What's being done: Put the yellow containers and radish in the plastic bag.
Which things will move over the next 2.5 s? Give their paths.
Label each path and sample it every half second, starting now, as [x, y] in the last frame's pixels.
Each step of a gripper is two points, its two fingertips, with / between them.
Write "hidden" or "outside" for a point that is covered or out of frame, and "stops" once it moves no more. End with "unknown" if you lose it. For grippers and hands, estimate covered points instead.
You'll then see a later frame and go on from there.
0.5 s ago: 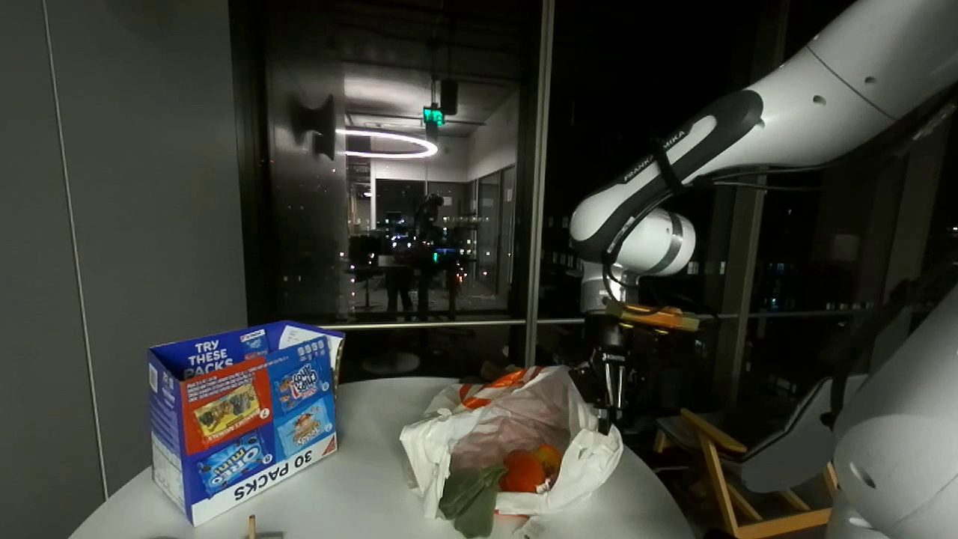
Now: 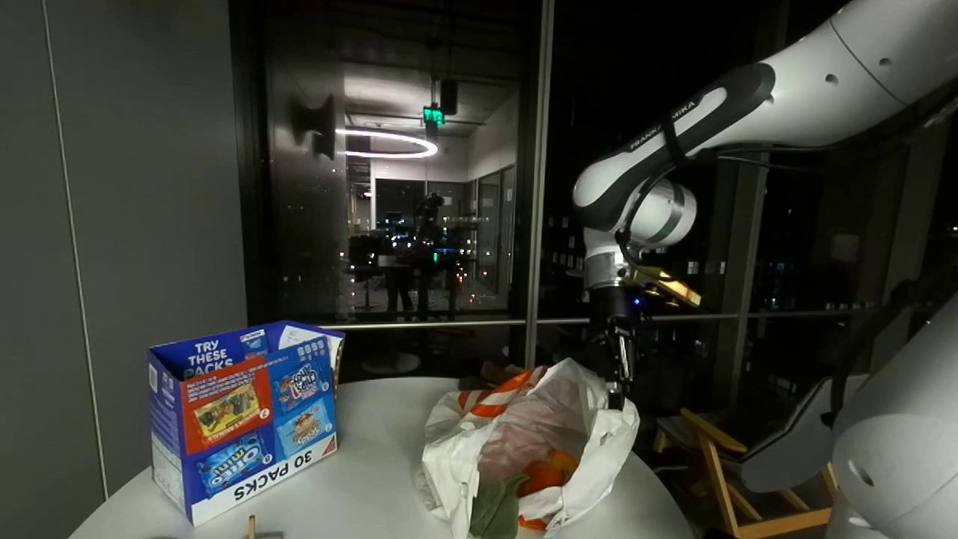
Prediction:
gripper: [622, 410]/[621, 410] [616, 396]/[616, 396] [602, 383]/[603, 383] [630, 399]/[634, 403] [641, 411]/[643, 433] [641, 389]/[628, 422]

